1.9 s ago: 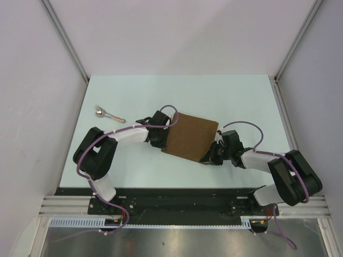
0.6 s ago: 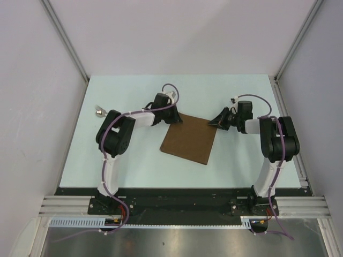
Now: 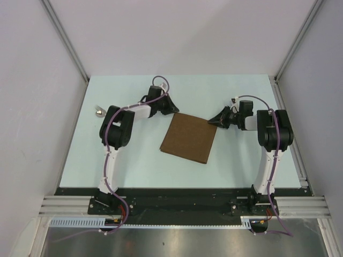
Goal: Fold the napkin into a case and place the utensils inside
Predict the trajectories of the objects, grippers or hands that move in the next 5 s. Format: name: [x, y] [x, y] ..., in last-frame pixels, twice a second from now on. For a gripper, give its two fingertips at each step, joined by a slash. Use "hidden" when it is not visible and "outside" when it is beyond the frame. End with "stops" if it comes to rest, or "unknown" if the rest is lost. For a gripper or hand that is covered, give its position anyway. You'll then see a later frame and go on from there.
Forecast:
brown cloth napkin: [190, 137] [190, 137] [190, 137] [190, 137] [193, 135] [211, 126] [213, 122] [214, 121] [213, 128] stops
robot's left gripper: [178, 110]/[178, 110] [165, 101]/[169, 99] [175, 145]/[180, 145] [177, 141]/[182, 142] [177, 140]/[182, 141] [180, 129]/[189, 129] [180, 128]/[191, 127] [186, 130]/[187, 130] [193, 146]/[193, 146] [187, 154]/[193, 152] [185, 150]/[191, 150]
robot's right gripper: [210, 121]/[210, 122] [221, 112]/[228, 117] [206, 156]/[213, 160] [203, 159]/[206, 162] [213, 155]/[213, 155] [236, 112]/[238, 113] [238, 125]/[247, 132] [232, 137]/[238, 142] [237, 142]/[242, 147] [239, 138]/[242, 140] [238, 140]/[241, 143]

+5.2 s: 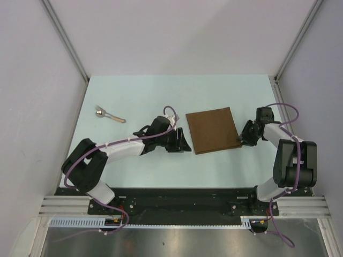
robot's left gripper: [184, 150]/[190, 149] [184, 149]/[190, 148] [184, 148]/[190, 148] [181, 144]/[188, 143] [181, 135]/[185, 134] [188, 132]/[188, 132] [189, 137]/[189, 137] [188, 137]/[188, 137] [198, 115]/[198, 115] [200, 132]/[200, 132] [199, 138]/[199, 138]
robot's right gripper: [237, 140]/[241, 143] [238, 141]/[243, 144] [239, 143]/[239, 143] [237, 136]/[237, 136] [210, 125]/[210, 125] [197, 115]/[197, 115] [192, 113]/[192, 113] [188, 113]/[190, 114] [206, 106]/[210, 108] [219, 106]/[219, 106] [223, 106]/[223, 106]

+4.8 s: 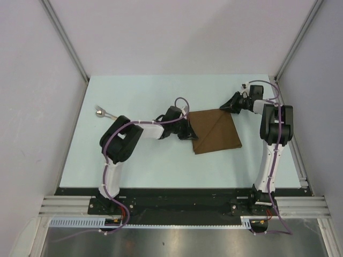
robot's left gripper: [198, 138]/[198, 138] [200, 137]/[200, 137] [198, 150]/[198, 150] [198, 151]/[198, 151] [202, 141]/[202, 141] [194, 142]/[198, 141] [186, 110]/[193, 108] [182, 118]/[189, 115] [186, 117]/[191, 115] [187, 117]/[188, 117] [188, 117]/[188, 117]
robot's right gripper: [221, 108]/[221, 108] [222, 105]/[223, 105] [218, 109]/[218, 110] [219, 110]/[219, 110] [219, 106]/[220, 107] [216, 105]/[219, 108] [212, 94]/[220, 97] [198, 126]/[204, 127] [197, 134]/[200, 135] [190, 140]/[195, 140] [190, 147]/[196, 146]

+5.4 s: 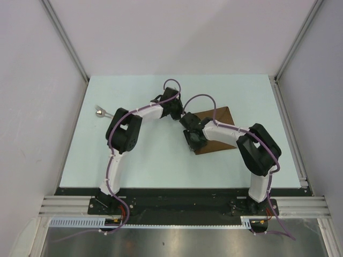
brown cloth napkin: [213, 131] [213, 131] [213, 130] [214, 130] [213, 132] [210, 135] [185, 134] [156, 129] [162, 125] [173, 115] [181, 116]
robot's left gripper: [188, 117]/[188, 117] [187, 117]/[187, 117] [181, 120]/[192, 115] [183, 122]/[193, 115] [187, 125]/[194, 119] [190, 122]/[191, 122] [174, 120]/[174, 120] [141, 94]/[141, 94] [164, 107]/[164, 107] [179, 100]/[179, 100] [183, 94]/[183, 94]
robot's right gripper: [193, 150]/[199, 148] [196, 148]/[196, 148] [196, 142]/[196, 142] [197, 143]/[197, 143] [198, 142]/[198, 142] [198, 140]/[198, 140] [177, 148]/[177, 148] [133, 132]/[133, 132] [162, 145]/[162, 145] [168, 144]/[172, 143] [205, 119]/[220, 118]

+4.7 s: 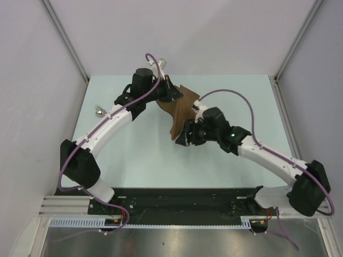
brown cloth napkin: [180, 109] [181, 120] [181, 134] [180, 150] [180, 156] [181, 157] [186, 160] [197, 168] [191, 150] [188, 139] [188, 139]
robot's left gripper: [183, 94]/[183, 94] [184, 97]/[184, 97] [182, 120]/[182, 120] [185, 139]/[185, 139] [183, 143]/[183, 143] [181, 146]/[181, 146] [183, 152]/[183, 152] [189, 145]/[189, 145] [172, 120]/[175, 119] [158, 122]/[172, 119] [156, 149]/[168, 146]
robot's right gripper: [177, 141]/[186, 139] [206, 117]/[219, 113] [202, 119]/[208, 105] [191, 138]/[188, 119] [190, 153]/[184, 138] [192, 146]/[192, 146] [203, 153]/[203, 153] [202, 146]/[202, 146] [191, 117]/[195, 115] [205, 122]/[220, 119] [210, 135]/[222, 137]

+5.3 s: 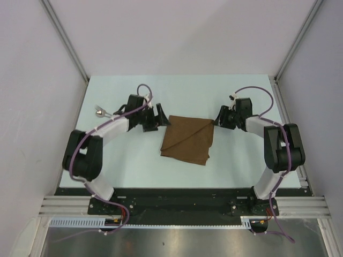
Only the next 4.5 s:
brown cloth napkin: [188, 139] [188, 139] [189, 138] [190, 135] [190, 131] [185, 118] [186, 121] [191, 132] stops
robot's left gripper: [158, 130]/[170, 125] [164, 120]/[174, 117] [169, 120]/[175, 117] [173, 119]/[173, 119] [173, 110]/[173, 110] [169, 97]/[169, 97] [159, 101]/[159, 101] [166, 117]/[166, 117] [169, 109]/[181, 102] [160, 125]/[172, 120]
robot's right gripper: [213, 124]/[220, 125] [212, 126]/[216, 127] [212, 123]/[215, 124] [213, 124]/[213, 124] [215, 108]/[215, 108] [218, 107]/[218, 107] [229, 109]/[229, 109] [227, 124]/[227, 124] [222, 112]/[227, 114] [214, 127]/[223, 130]

